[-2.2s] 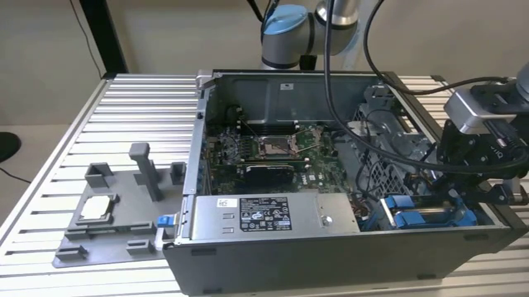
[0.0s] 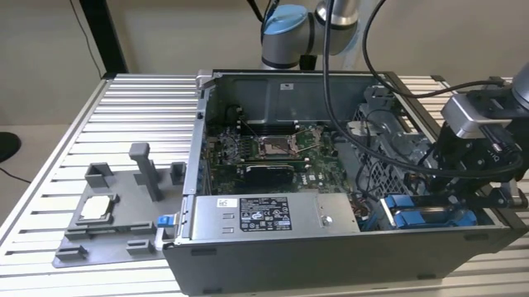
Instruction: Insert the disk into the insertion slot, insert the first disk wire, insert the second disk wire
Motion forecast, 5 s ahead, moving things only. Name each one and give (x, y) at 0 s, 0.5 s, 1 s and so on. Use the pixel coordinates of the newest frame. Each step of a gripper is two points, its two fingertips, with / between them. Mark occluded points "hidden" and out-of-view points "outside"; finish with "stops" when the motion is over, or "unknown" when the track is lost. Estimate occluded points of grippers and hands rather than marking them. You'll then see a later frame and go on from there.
black robot gripper: (425, 191)/(435, 200) (433, 184)/(444, 195) (441, 178)/(452, 190) (449, 172)/(461, 185) (450, 168)/(462, 182) (447, 166)/(459, 180) (444, 165)/(455, 178) (440, 163)/(451, 175) (439, 163)/(448, 174) (437, 163)/(446, 172) (436, 164)/(443, 170)

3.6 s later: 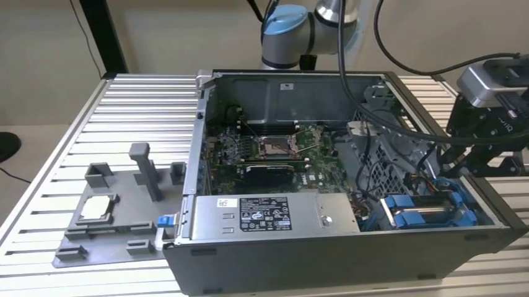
black robot gripper: (440, 163)/(450, 175) (438, 163)/(448, 173) (437, 163)/(445, 172) (435, 164)/(443, 170) (434, 164)/(440, 168) (429, 166)/(435, 169) (422, 168)/(428, 172) (419, 172)/(425, 177) (421, 177)/(427, 181) stops

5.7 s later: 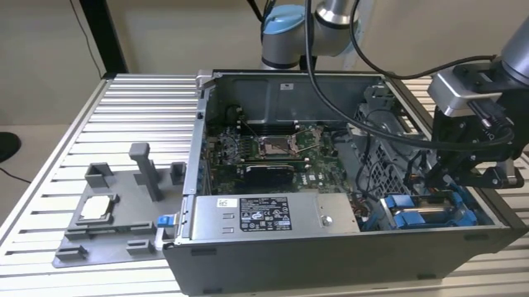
black robot gripper: (423, 182)/(429, 186) (423, 183)/(429, 187) (423, 186)/(429, 190) (422, 189)/(428, 193) (420, 192)/(426, 196) (418, 194)/(424, 198) (417, 195)/(423, 199) stops

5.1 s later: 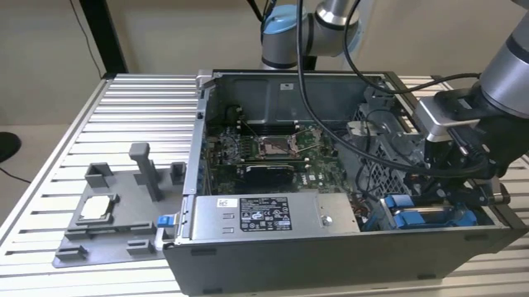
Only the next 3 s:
black robot gripper: (416, 197)/(422, 201) (416, 197)/(422, 201) (416, 196)/(422, 200) (420, 189)/(427, 195) (425, 182)/(432, 189) (433, 172)/(440, 181) (441, 162)/(449, 173)

